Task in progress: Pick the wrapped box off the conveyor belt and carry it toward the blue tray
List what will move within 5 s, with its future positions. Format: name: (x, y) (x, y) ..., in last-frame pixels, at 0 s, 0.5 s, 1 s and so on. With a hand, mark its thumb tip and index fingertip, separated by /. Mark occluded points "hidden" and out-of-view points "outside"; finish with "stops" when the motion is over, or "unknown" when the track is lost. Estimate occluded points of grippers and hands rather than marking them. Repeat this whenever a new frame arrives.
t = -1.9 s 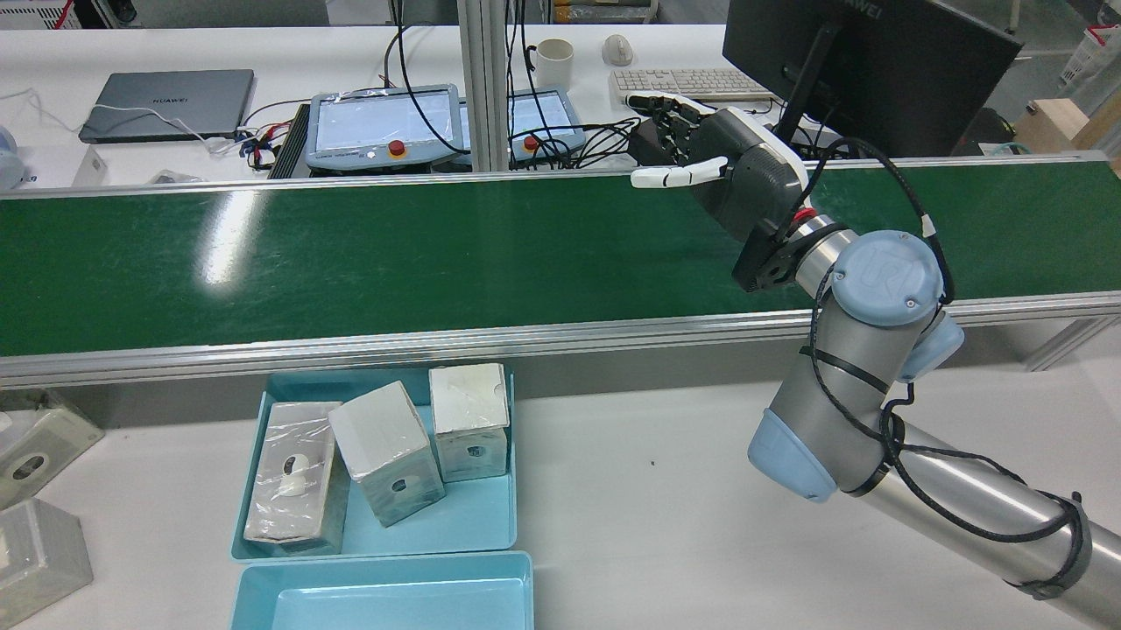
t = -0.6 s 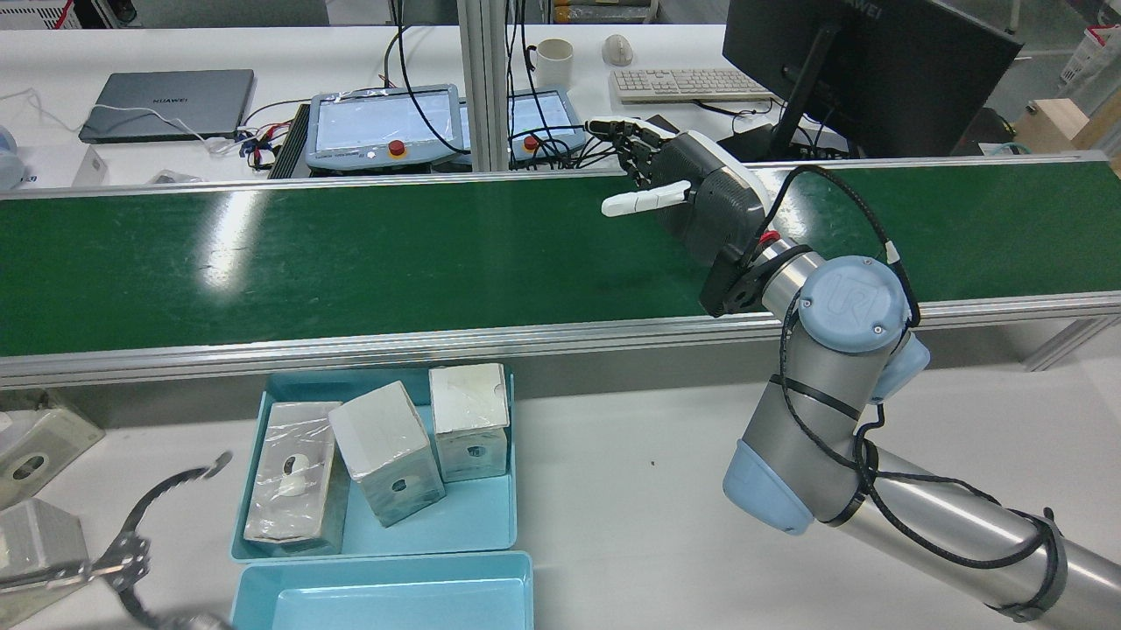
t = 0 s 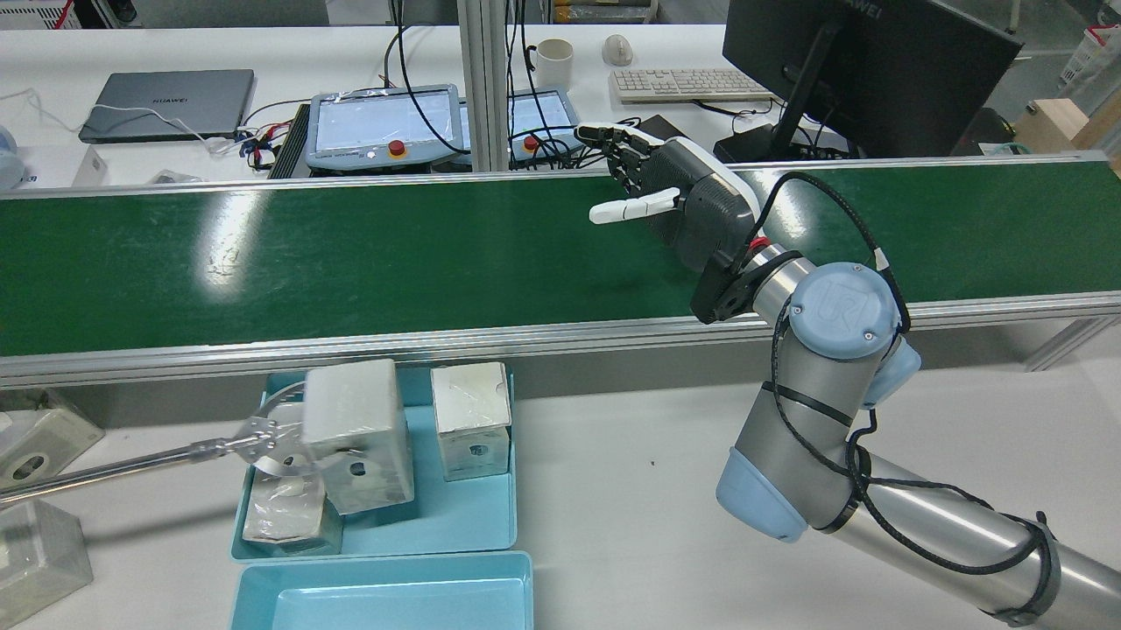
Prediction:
large wrapped white box: (359, 436) hidden hidden (2, 259) (8, 253) (18, 244) (34, 236) (57, 232) (77, 230) (103, 228) (140, 226)

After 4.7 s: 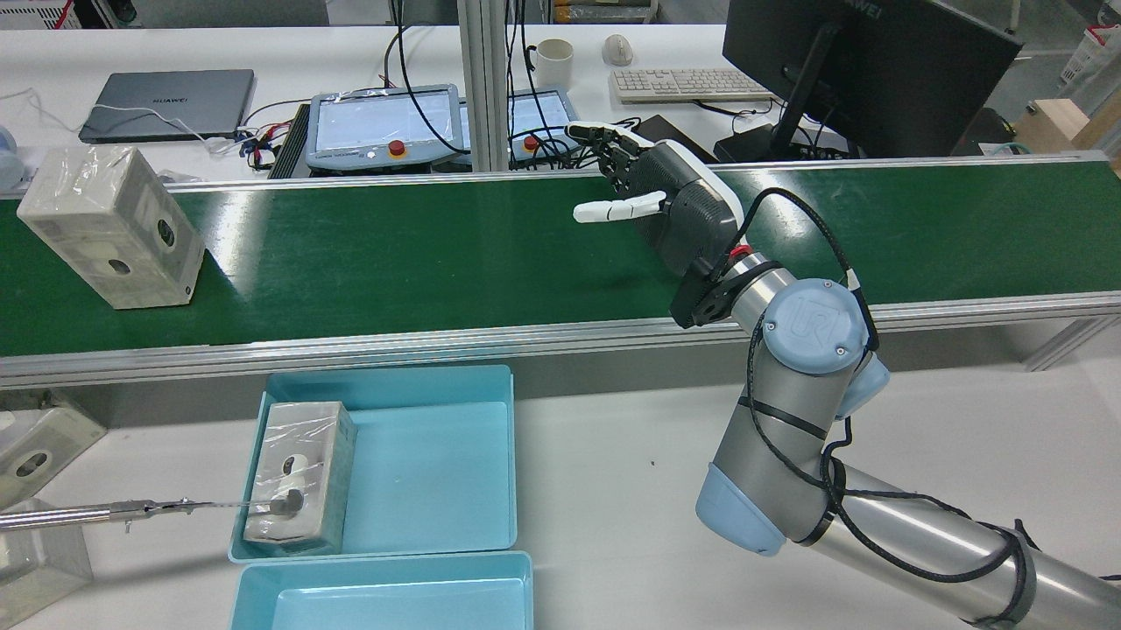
large wrapped white box: (114, 227) (157, 226) (195, 224) (216, 222) (250, 222) (298, 219) (331, 218) (361, 216) (397, 215) (436, 213) (461, 212)
long shiny wrapped box: (300, 476) (300, 476) (300, 476) (302, 474) (316, 463) (347, 459) (356, 456) (376, 448) (388, 446) (323, 433) (247, 396)
robot's right hand: (597, 168) (600, 176) (596, 172) (593, 177) (584, 189) (596, 175) (605, 169) (612, 157) (611, 155) (608, 164) (595, 180)

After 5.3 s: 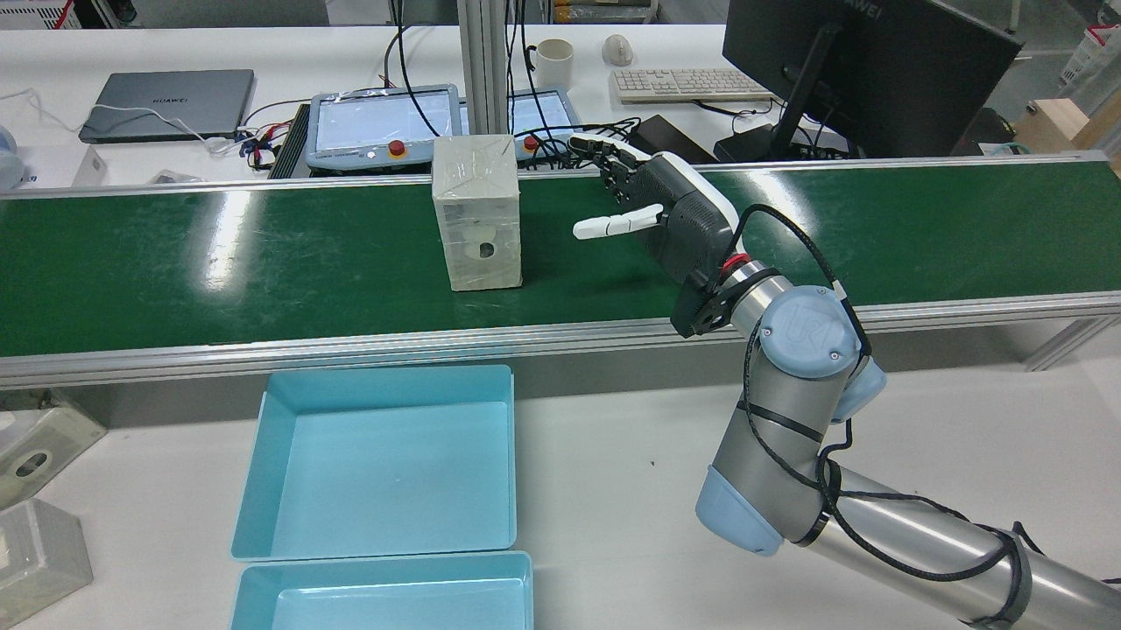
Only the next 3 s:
large wrapped white box: (476, 212) (514, 210) (549, 207) (565, 204) (517, 213) (403, 237) (289, 262)
five-fingered robot hand: (575, 231)/(567, 142) (570, 234)/(562, 147) (565, 238)/(559, 156) (559, 244)/(558, 165) (516, 261)/(513, 172) (415, 288)/(404, 186) (314, 315)/(294, 199)

